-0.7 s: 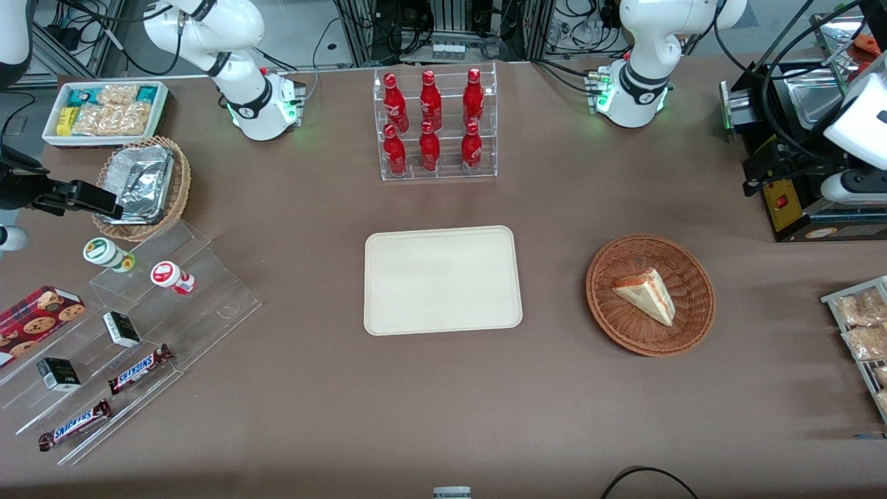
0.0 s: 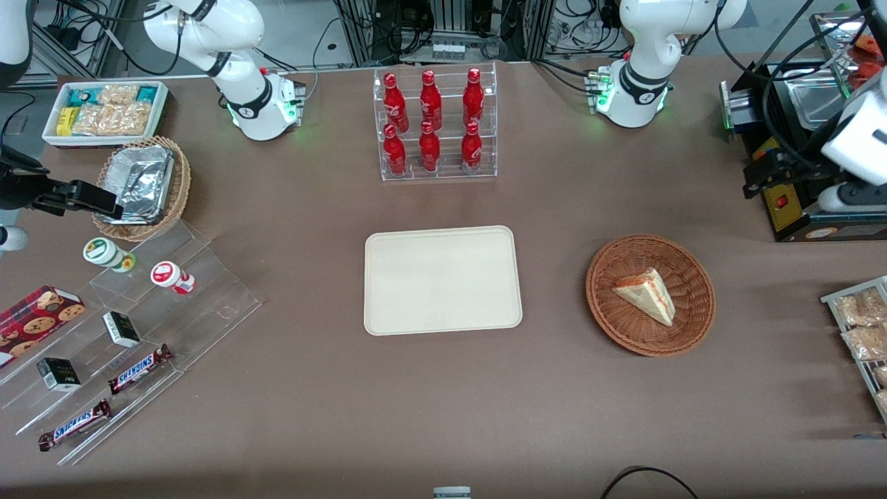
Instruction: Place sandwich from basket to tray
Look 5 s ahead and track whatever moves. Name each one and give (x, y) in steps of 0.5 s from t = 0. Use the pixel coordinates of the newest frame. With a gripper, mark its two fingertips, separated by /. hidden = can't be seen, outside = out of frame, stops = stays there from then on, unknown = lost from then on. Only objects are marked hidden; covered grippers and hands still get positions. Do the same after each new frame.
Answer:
triangular sandwich: (646, 295) (646, 295) (646, 295) (646, 295) (646, 295) (648, 297) (618, 287) (563, 268) (512, 266) (461, 271) (447, 278)
gripper: (746, 196)/(805, 194) (702, 250)/(749, 239) (661, 276)/(694, 257) (646, 286)/(676, 266) (637, 294)/(665, 274) (641, 293)/(654, 284) (657, 273)/(665, 267) (575, 245)/(583, 243) (492, 240)/(500, 239) (453, 251)/(460, 251) (442, 262)/(449, 262)

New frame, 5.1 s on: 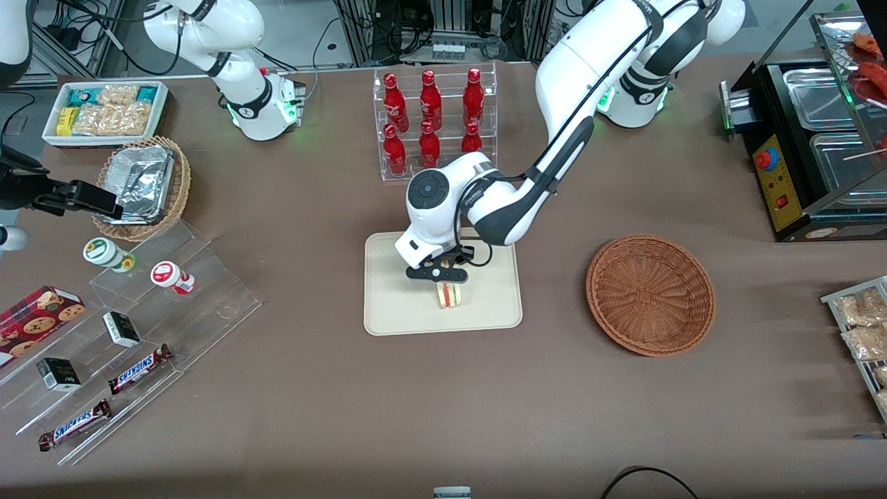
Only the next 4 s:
gripper: (444, 265)/(451, 265) (437, 266)/(454, 268) (430, 276)/(469, 275) (485, 274)/(530, 265) (589, 258)/(638, 248) (676, 227)/(729, 223) (730, 193)/(786, 190) (731, 214)/(788, 212) (735, 219)/(792, 217)

